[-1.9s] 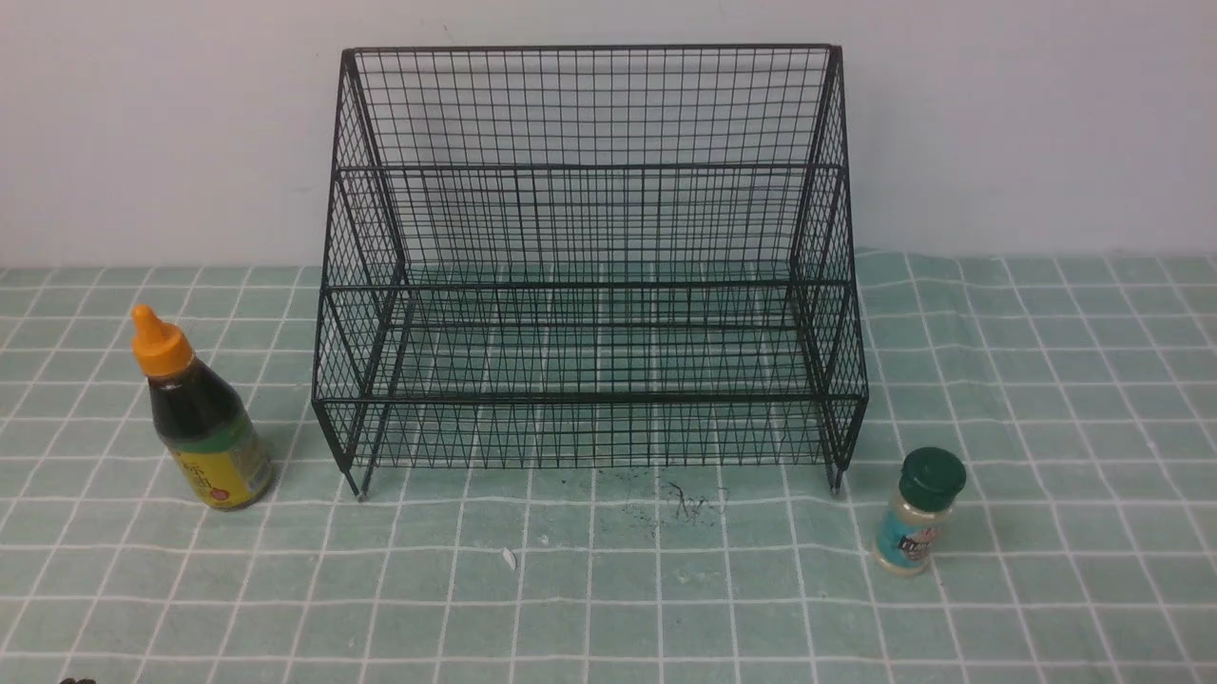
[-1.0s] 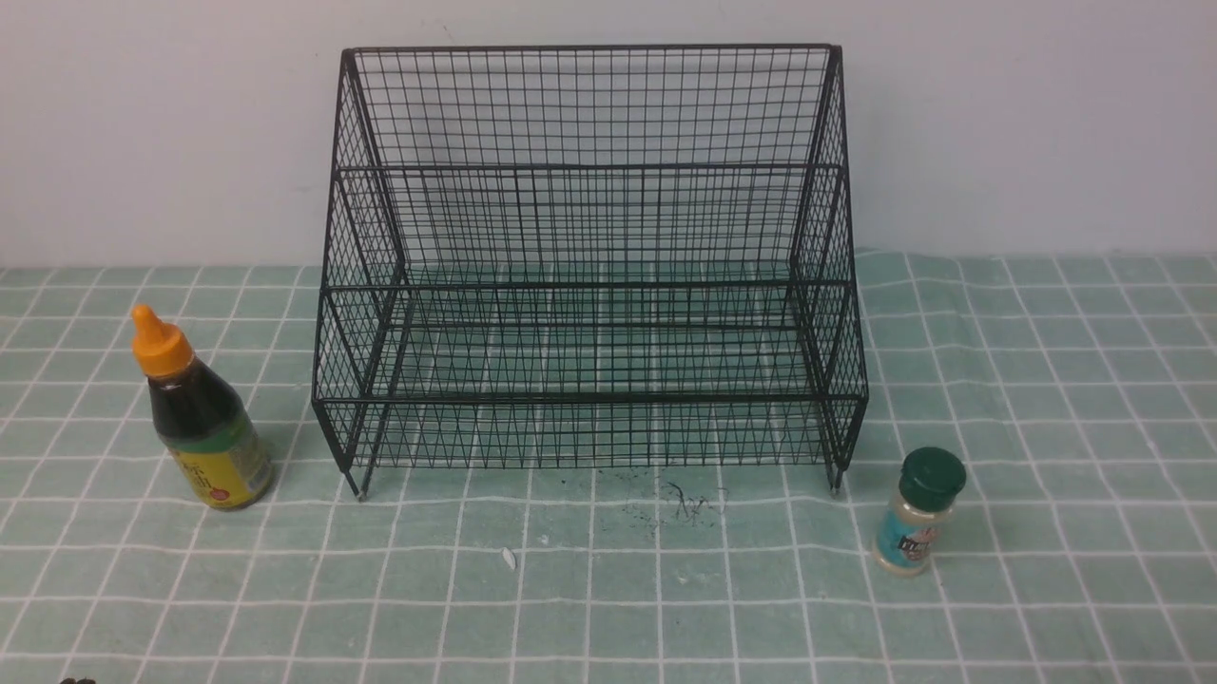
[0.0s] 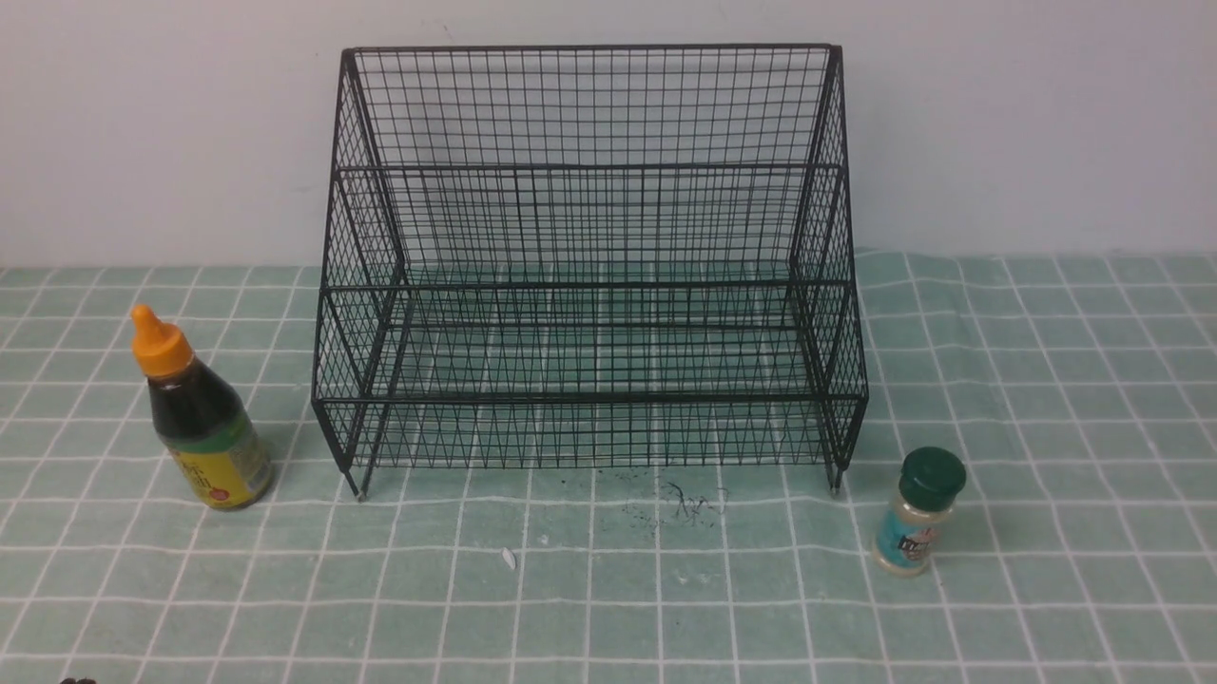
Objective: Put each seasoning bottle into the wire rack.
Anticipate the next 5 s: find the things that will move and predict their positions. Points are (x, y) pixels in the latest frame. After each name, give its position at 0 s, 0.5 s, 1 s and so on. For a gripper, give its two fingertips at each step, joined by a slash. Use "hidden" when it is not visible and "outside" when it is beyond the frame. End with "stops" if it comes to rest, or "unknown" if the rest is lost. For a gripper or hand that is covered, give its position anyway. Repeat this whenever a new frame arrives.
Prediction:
small spice jar with green cap: (920, 511) (920, 511) (920, 511) (939, 522) (850, 366) (787, 323) (782, 394) (770, 395) stops
robot's right gripper: outside (1099, 425)/(1125, 423) (906, 462)/(991, 442) (919, 500)/(964, 486) (859, 310)/(906, 291) (775, 288)/(817, 269) (768, 376)/(806, 357) (746, 387)/(793, 361) (760, 346)/(813, 323) outside outside

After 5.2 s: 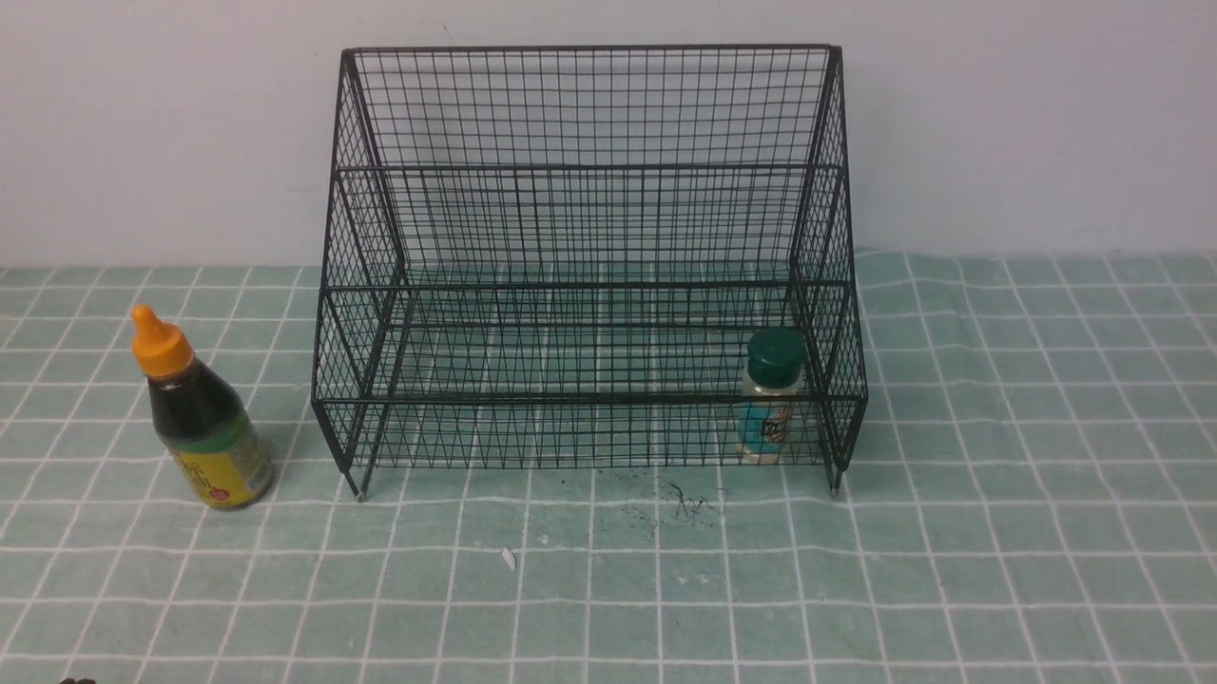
robot's left gripper: outside outside outside outside outside outside outside (94, 456)/(94, 456) (109, 283)/(113, 283) (94, 321)/(186, 329) (157, 373)/(204, 374)

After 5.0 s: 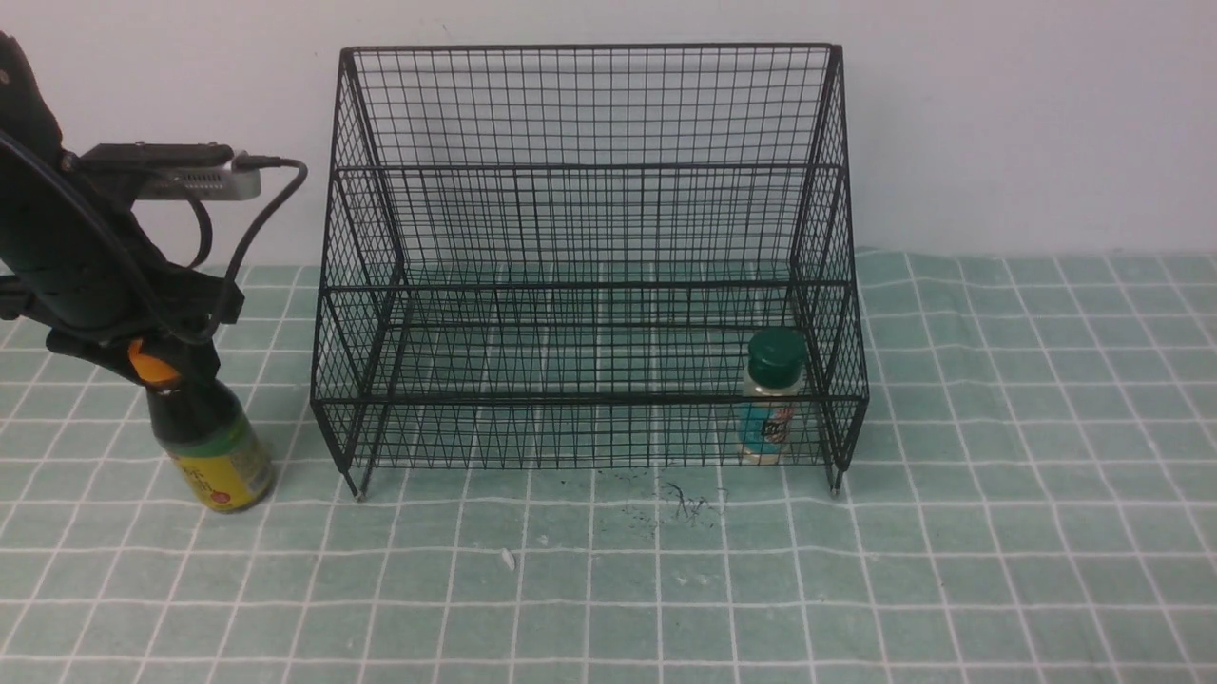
dark sauce bottle with orange cap: (202, 422) (274, 396) (347, 370) (420, 344) (429, 349) stops
robot's left gripper: (157, 373)/(204, 374) (174, 110)/(232, 113) (346, 207)/(397, 211) (393, 285)/(439, 288) (394, 295)/(458, 298) (297, 32)/(320, 33) outside outside (27, 596)/(27, 596) outside outside

